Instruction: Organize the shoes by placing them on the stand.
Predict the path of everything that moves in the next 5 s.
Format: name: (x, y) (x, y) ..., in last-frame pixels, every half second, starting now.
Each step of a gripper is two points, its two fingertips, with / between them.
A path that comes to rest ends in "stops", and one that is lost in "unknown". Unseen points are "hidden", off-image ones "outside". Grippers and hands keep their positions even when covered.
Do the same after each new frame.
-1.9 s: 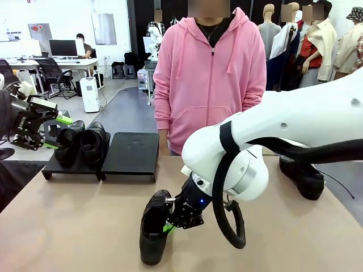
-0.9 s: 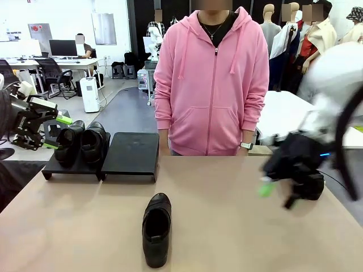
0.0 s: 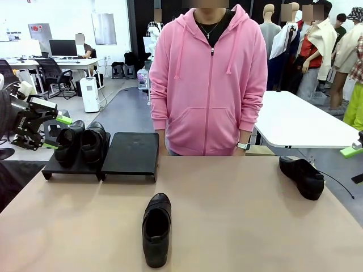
black leather shoe: (157, 230) (157, 230) (157, 230) (157, 230) (157, 230) (157, 230) (157, 230) (157, 230) (157, 230) (156, 226) (155, 217)
robot's left gripper: (70, 123)/(58, 144) (70, 123)/(58, 144) (70, 123)/(58, 144) (139, 142)/(113, 159) (184, 157)/(154, 168) (190, 174)/(159, 183) (194, 217)/(164, 220) (183, 232)/(154, 234) (183, 231)/(162, 233) (174, 231)/(168, 232) (170, 223)/(168, 223)

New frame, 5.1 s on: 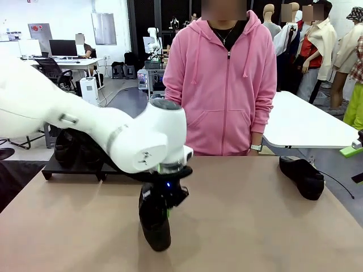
black leather shoe: (154, 215) (120, 172) (99, 157) (105, 152) (114, 140) (128, 144) (127, 146) (124, 147) stops
robot's left gripper: (167, 216)/(166, 216) (136, 174)/(134, 174) (110, 164)/(108, 164) (114, 164)/(112, 164) (124, 138)/(123, 138) (136, 143)/(135, 143) (133, 145)/(132, 144) (127, 143)/(124, 143) (134, 140)/(121, 138) (139, 139)/(112, 137) (139, 142)/(112, 142)

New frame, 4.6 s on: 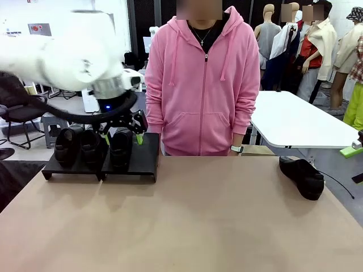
robot's left gripper: (139, 142)/(112, 141) (139, 142)/(112, 142) (140, 142)/(113, 143) (129, 139)/(101, 145) (66, 148)/(45, 170) (63, 152)/(45, 175) stops
robot's right gripper: (354, 181)/(342, 155) (354, 181)/(342, 155) (354, 181)/(342, 155) (354, 181)/(342, 155) (354, 181)/(342, 155) (354, 181)/(342, 155) (354, 181)/(342, 155) (353, 181)/(341, 155) (298, 149)/(276, 140) (299, 143)/(277, 139) (305, 155)/(283, 151)

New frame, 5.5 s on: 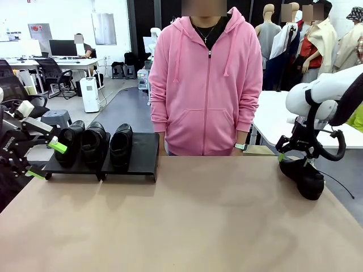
black leather shoe: (302, 177) (302, 177) (302, 177) (306, 175) (324, 165) (338, 167) (333, 169) (289, 174) (216, 192) (182, 219) (178, 222)
robot's right gripper: (303, 164)/(281, 159) (305, 169)/(283, 165) (300, 171)/(287, 169) (296, 169)/(294, 169) (304, 158)/(303, 158) (334, 158)/(333, 157) (334, 162)/(332, 161) (281, 158)/(280, 158) (200, 185)/(199, 185) (171, 212)/(169, 211) (172, 210)/(165, 209)

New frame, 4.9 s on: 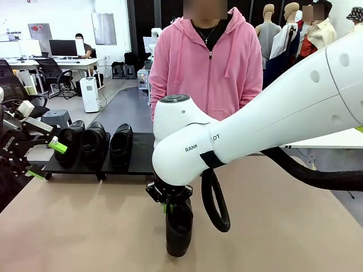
black leather shoe: (179, 222) (173, 226) stops
robot's left gripper: (63, 151)/(44, 174) (63, 151)/(44, 174) (63, 151)/(44, 174) (63, 151)/(44, 174) (63, 151)/(44, 174) (63, 151)/(44, 174) (63, 151)/(44, 174) (111, 175)/(81, 190) (175, 212)/(141, 211) (176, 212)/(143, 212) (174, 225)/(144, 223)
robot's right gripper: (170, 211)/(166, 211) (186, 202)/(167, 199) (272, 179)/(243, 173) (341, 180)/(318, 161) (332, 182)/(307, 165) stops

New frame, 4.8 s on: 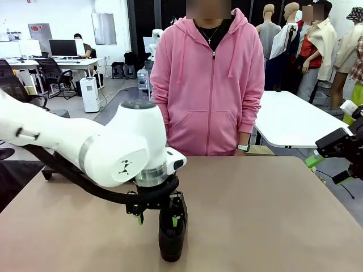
black leather shoe: (173, 226) (173, 226) (173, 226) (173, 226) (176, 216) (161, 180) (130, 153) (137, 154) (147, 138) (143, 135) (144, 141)
robot's left gripper: (175, 221)/(144, 219) (173, 226)/(144, 225) (170, 225)/(149, 226) (163, 227)/(157, 227) (165, 222)/(163, 222) (143, 177)/(142, 177) (115, 161)/(114, 161) (120, 163)/(119, 163) (137, 141)/(136, 141) (133, 140)/(132, 140) (135, 144)/(133, 144)

